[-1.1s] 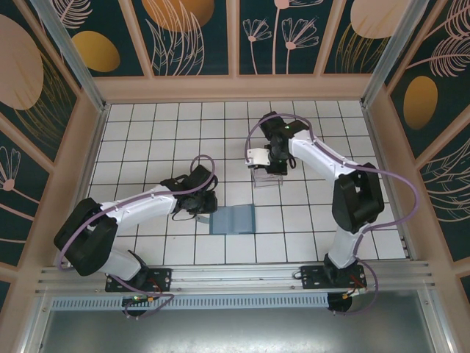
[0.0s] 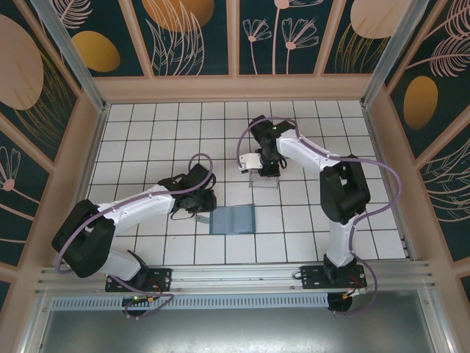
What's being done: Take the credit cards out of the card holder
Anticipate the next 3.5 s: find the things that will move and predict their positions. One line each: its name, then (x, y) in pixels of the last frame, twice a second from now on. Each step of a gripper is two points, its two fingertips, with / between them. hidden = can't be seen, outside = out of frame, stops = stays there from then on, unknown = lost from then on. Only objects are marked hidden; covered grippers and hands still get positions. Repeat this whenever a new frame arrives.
robot's left gripper: (201, 201)/(205, 201) (200, 201)/(203, 200) (189, 195)/(201, 193) (154, 169)/(180, 163) (116, 171)/(140, 161) (107, 176)/(131, 162) (115, 169)/(140, 159) (118, 167)/(143, 158)
robot's right gripper: (263, 173)/(263, 173) (265, 170)/(265, 168) (270, 160)/(270, 149) (282, 161)/(299, 140) (304, 172)/(329, 168) (319, 160)/(345, 163) stops

